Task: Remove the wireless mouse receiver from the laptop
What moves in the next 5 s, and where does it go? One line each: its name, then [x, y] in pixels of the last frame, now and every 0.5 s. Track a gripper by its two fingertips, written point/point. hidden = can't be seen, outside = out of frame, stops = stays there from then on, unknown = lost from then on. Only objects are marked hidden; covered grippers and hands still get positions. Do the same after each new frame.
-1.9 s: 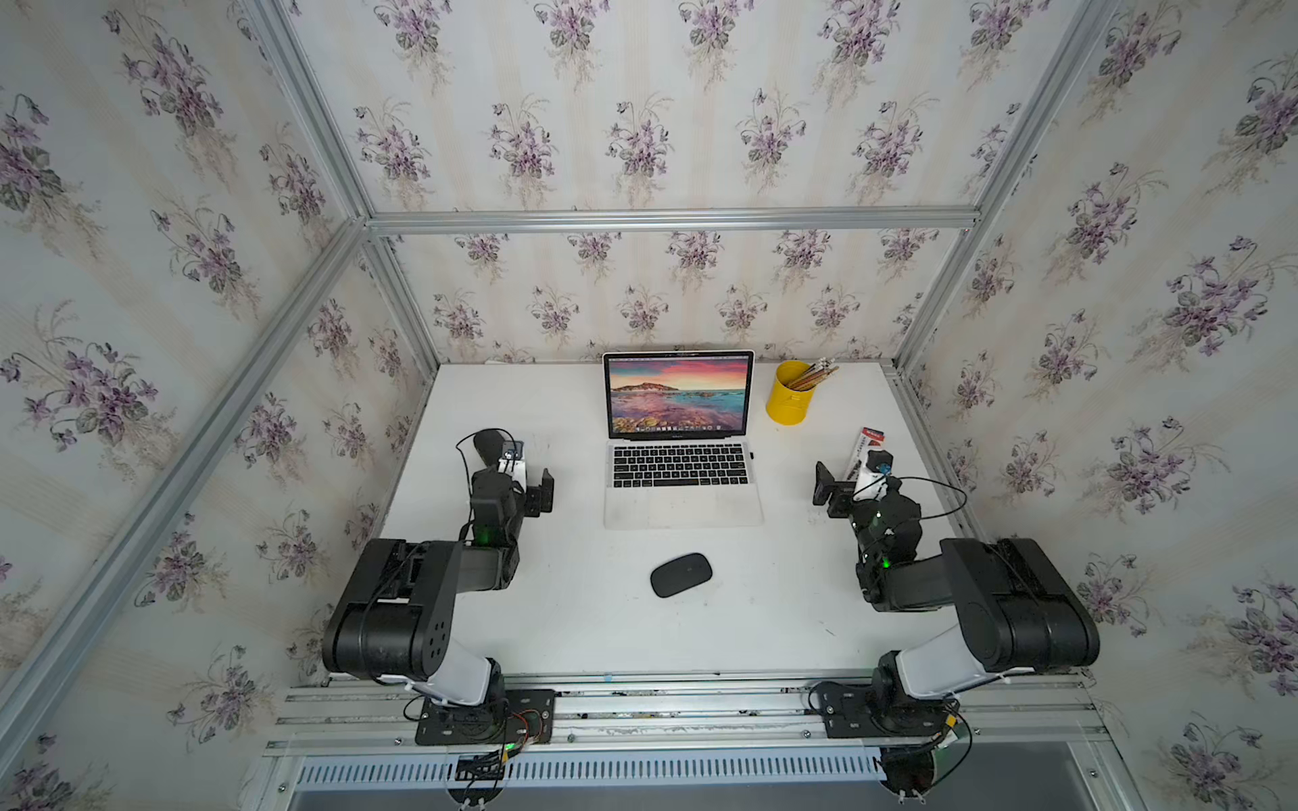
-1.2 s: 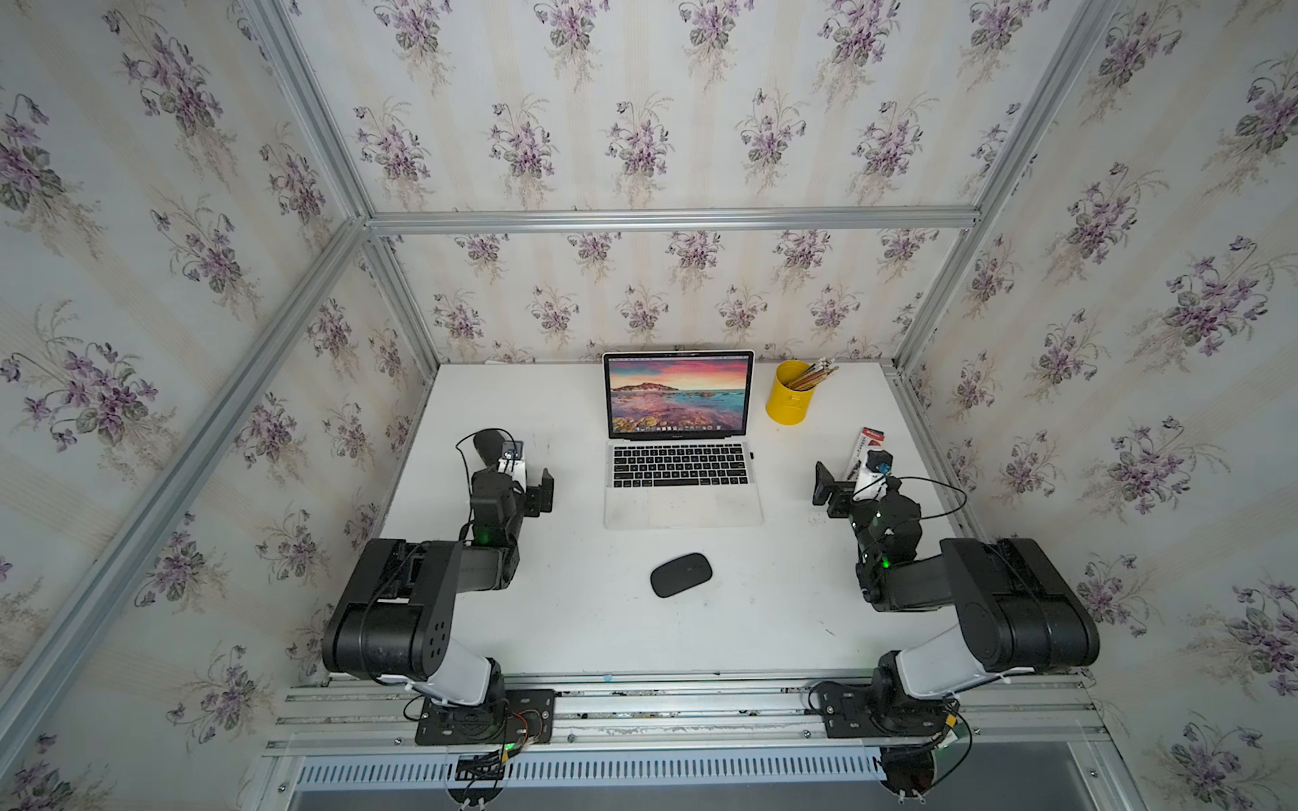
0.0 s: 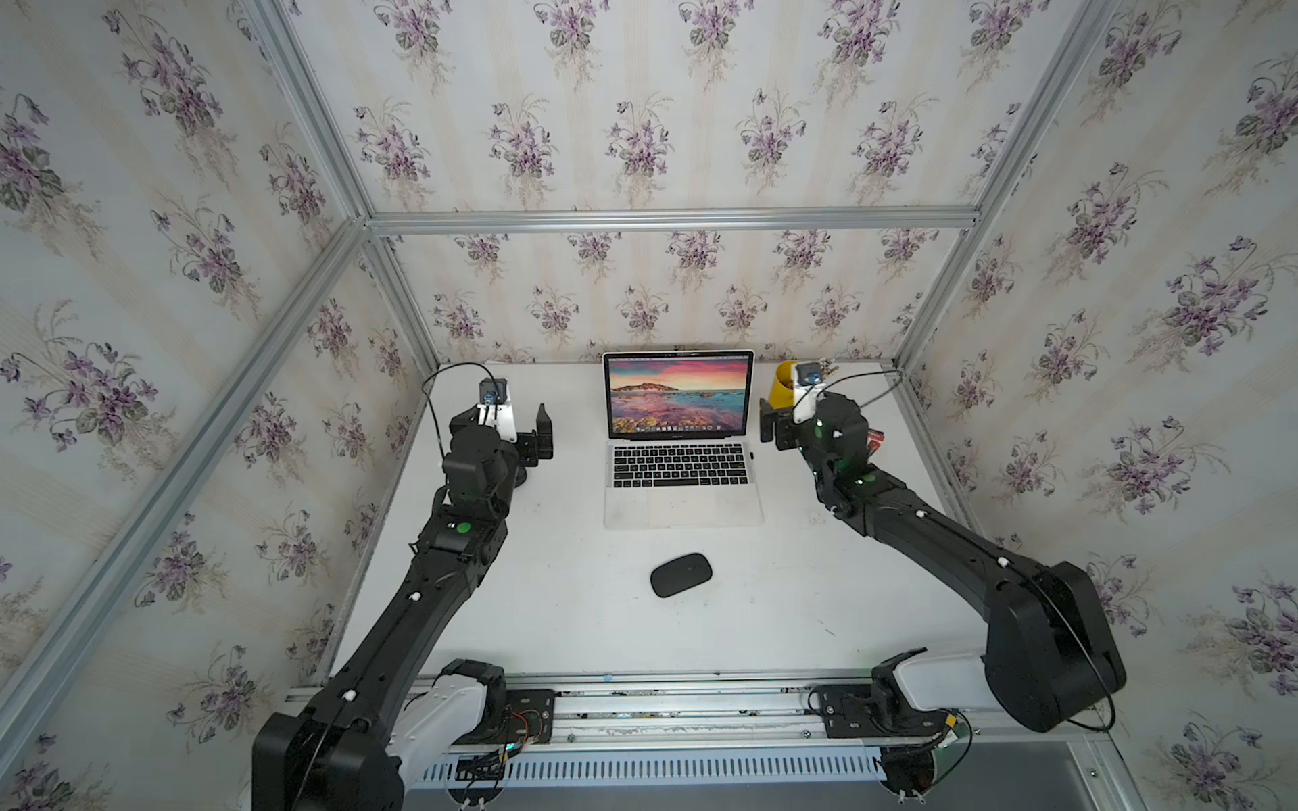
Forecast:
black wireless mouse: [681, 574] [681, 574] [681, 574] [682, 576] [683, 579] [686, 578] [691, 574] [696, 570] [689, 539] [674, 521] [669, 518]
robot's left gripper: [483, 406]/[543, 408] [484, 458]/[542, 455] [515, 513]/[568, 506] [524, 539]/[577, 535] [524, 537]/[577, 533] [529, 534]/[581, 531] [534, 536]/[585, 533] [557, 527]/[607, 528] [601, 522]/[641, 523] [634, 511]/[665, 508] [657, 507]/[674, 504]
robot's right gripper: [762, 402]/[814, 393] [727, 484]/[766, 457] [694, 578]/[701, 529] [698, 608]/[690, 555] [691, 601]/[682, 550] [688, 596]/[682, 552] [691, 590]/[688, 557] [701, 581]/[703, 550] [693, 552]/[703, 521] [672, 536]/[685, 506] [663, 531]/[676, 501]

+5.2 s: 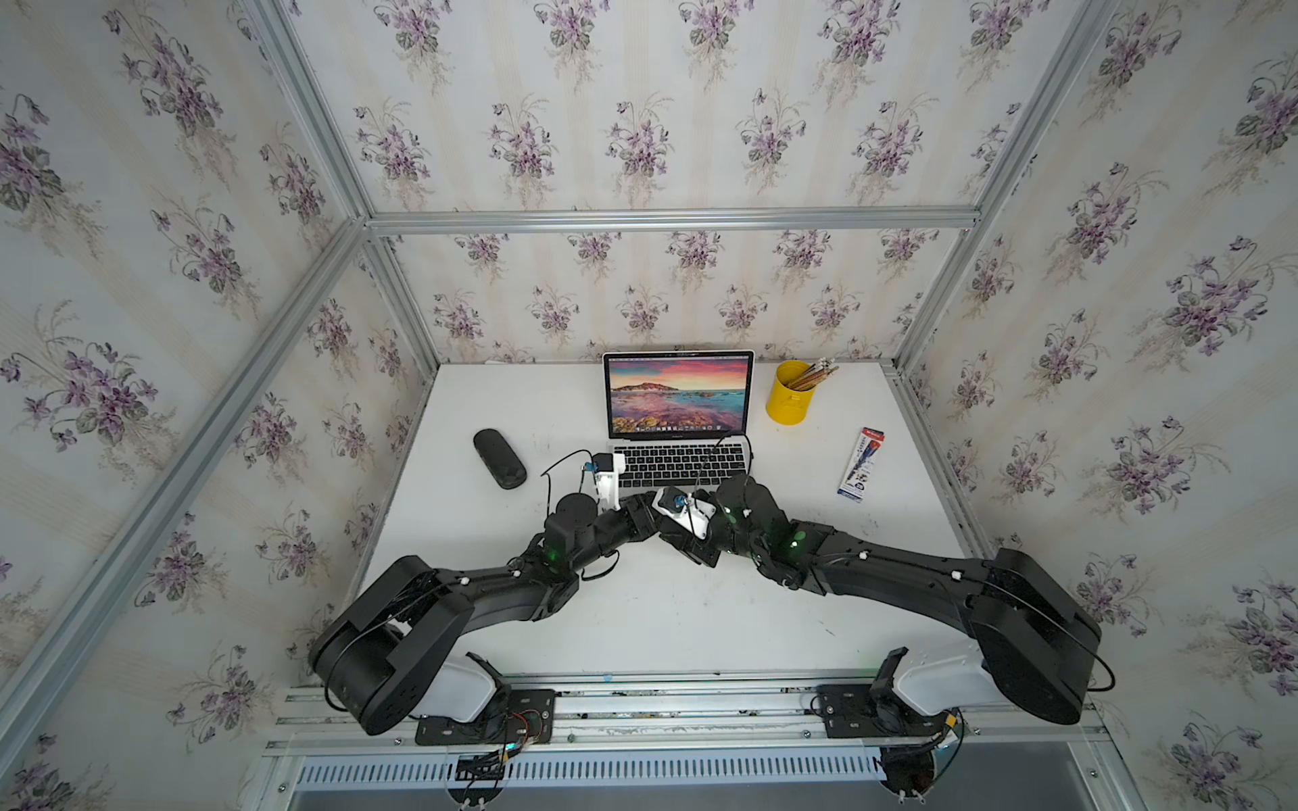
black wireless mouse: [667, 517] [667, 517] [661, 497] [657, 507] [652, 517] [650, 526] [654, 531] [659, 536] [660, 548] [659, 570] [658, 588]
robot's left gripper: [666, 499]/[677, 497] [669, 502]/[676, 501] [659, 483]/[667, 479] [634, 507]/[645, 501] [635, 510]/[646, 503] [644, 514]/[654, 506] [648, 519]/[658, 510] [653, 520]/[661, 510] [609, 494]/[652, 479] [554, 489]/[608, 491] [573, 488]/[627, 497]
robot's right gripper: [662, 535]/[675, 505] [663, 538]/[677, 506] [660, 549]/[685, 501] [663, 552]/[687, 511] [649, 568]/[673, 524] [650, 557]/[672, 524] [654, 547]/[668, 528] [664, 541]/[670, 532] [654, 547]/[661, 535] [680, 594]/[682, 583] [669, 597]/[671, 587]

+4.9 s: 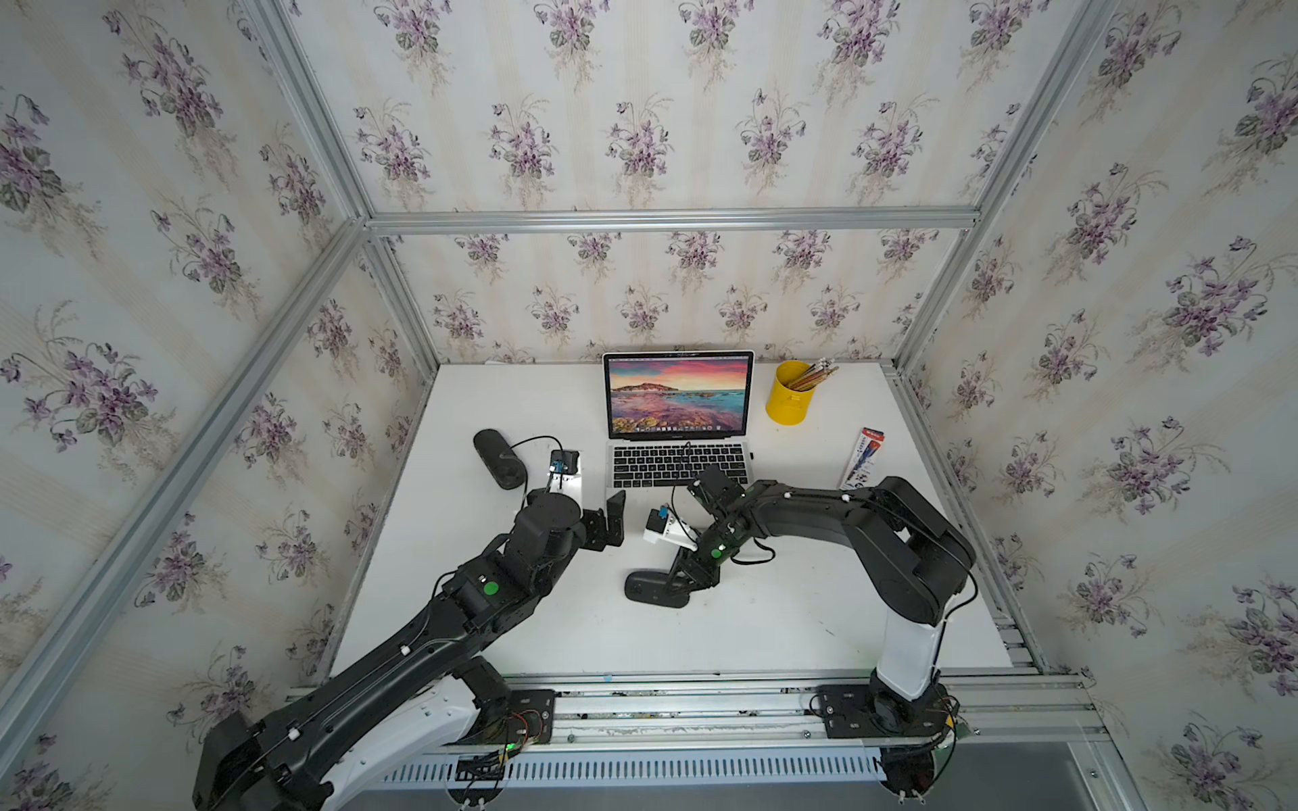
robot's left gripper: [569, 486]/[624, 493] [580, 509]/[633, 520] [605, 579]/[607, 580] [614, 585]/[616, 585] [647, 570]/[649, 571] [657, 566]/[659, 567] [673, 550]/[674, 550] [602, 487]/[655, 494] [591, 497]/[639, 502] stops
robot's right gripper: [669, 595]/[670, 587] [683, 597]/[693, 572] [700, 564]/[702, 562] [683, 587]/[684, 585] [695, 578]/[697, 577] [731, 536]/[733, 535] [745, 500]/[754, 495] [764, 424]/[779, 411] [759, 450]/[762, 424] [767, 458]/[766, 436] [759, 466]/[756, 445]

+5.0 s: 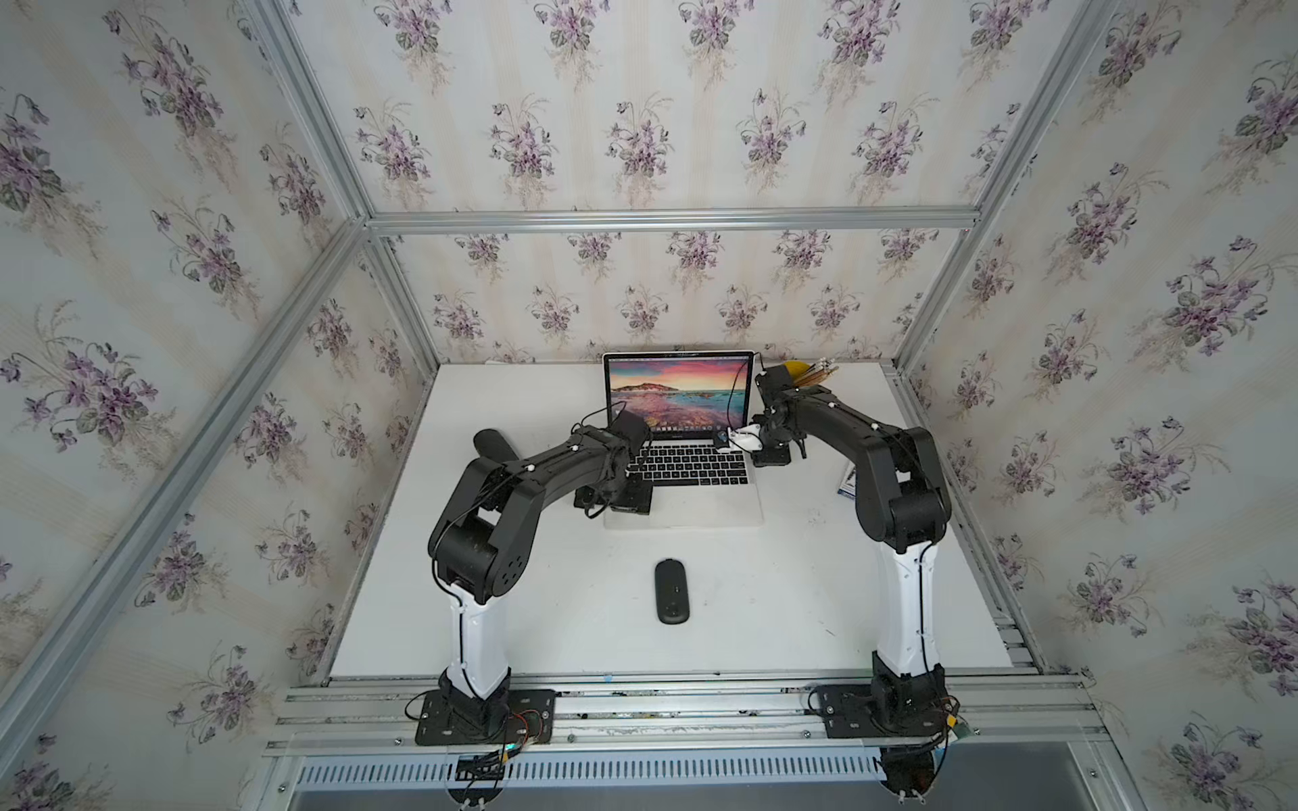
robot's left gripper: [594, 506]/[641, 511] [596, 507]/[642, 512] [598, 510]/[643, 514] [599, 511]/[644, 515] [599, 512]/[645, 515] [599, 512]/[645, 515] [599, 511]/[645, 515] [589, 498]/[637, 504] [556, 505]/[609, 506] [576, 548]/[615, 552] [615, 595]/[635, 601]
robot's right gripper: [757, 466]/[755, 445] [753, 470]/[751, 453] [752, 471]/[750, 460] [751, 466]/[750, 462] [753, 465]/[752, 460] [757, 461]/[756, 456] [771, 456]/[770, 451] [776, 459]/[776, 453] [718, 526]/[717, 519] [712, 562]/[713, 554] [729, 551]/[733, 544]

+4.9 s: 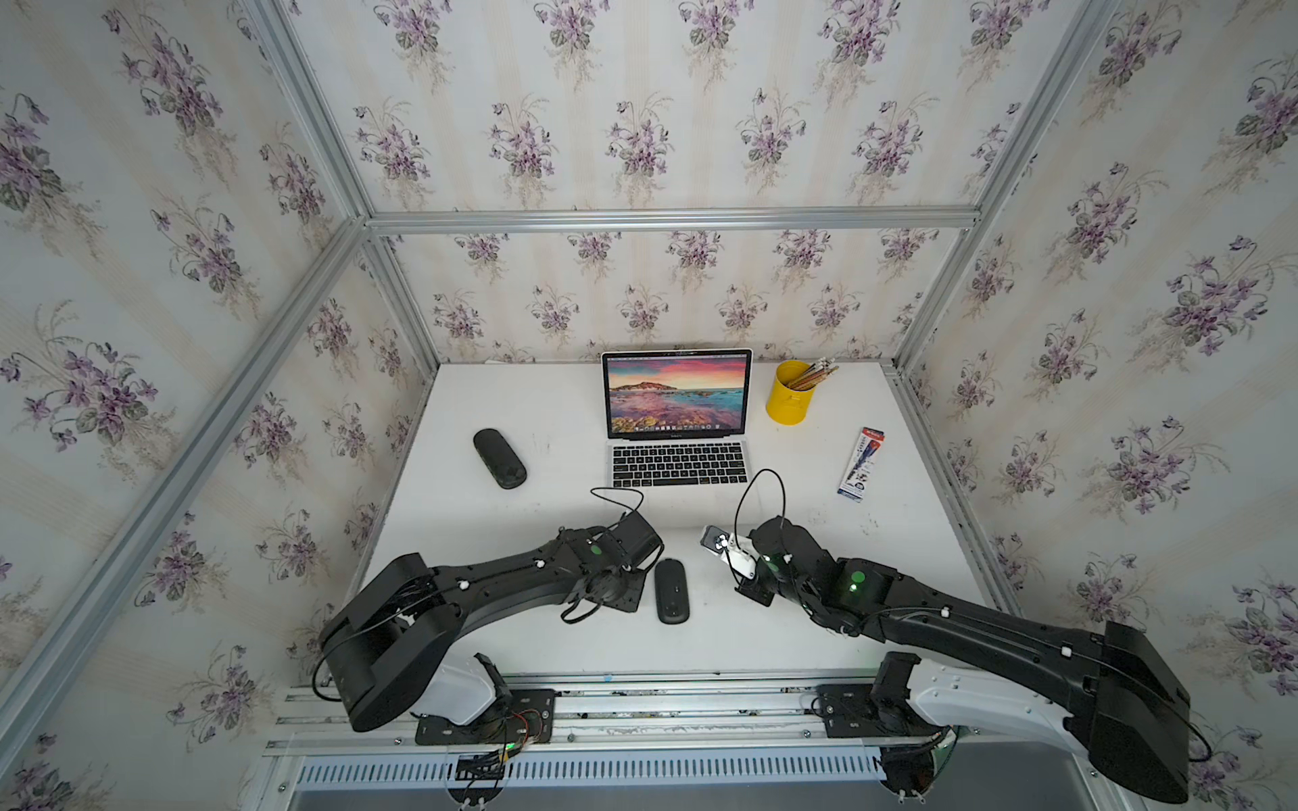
robot's left gripper: [611, 589]/[632, 594] [636, 602]/[657, 610] [648, 607]/[669, 615] [633, 597]/[661, 608] [588, 544]/[622, 551] [591, 534]/[624, 540] [572, 532]/[606, 534] stops
robot's right gripper: [727, 553]/[730, 546] [733, 550]/[737, 543] [732, 554]/[736, 547] [719, 568]/[721, 561] [695, 577]/[698, 571] [708, 600]/[711, 593] stops

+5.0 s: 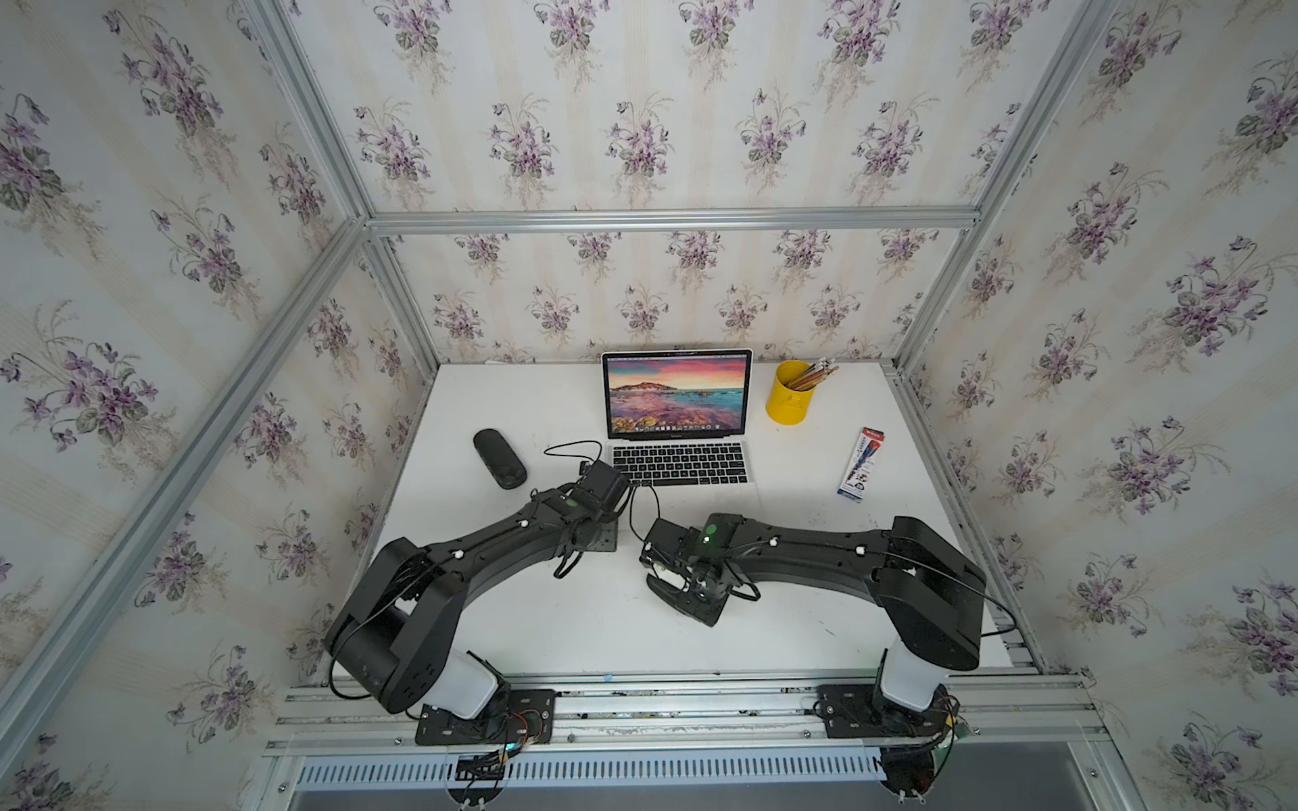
robot's left gripper: [573, 532]/[606, 533] [572, 533]/[605, 533] [571, 534]/[604, 535] [572, 534]/[605, 534] [589, 528]/[621, 528] [634, 512]/[678, 529] [659, 473]/[668, 531] [665, 527]/[643, 577] [671, 548]/[644, 594] [672, 558]/[646, 604] [669, 571]/[650, 607]
robot's right gripper: [703, 604]/[706, 597] [703, 606]/[706, 600] [701, 606]/[705, 597] [695, 611]/[708, 583] [702, 588]/[719, 562] [699, 594]/[715, 575] [741, 550]/[771, 520] stops

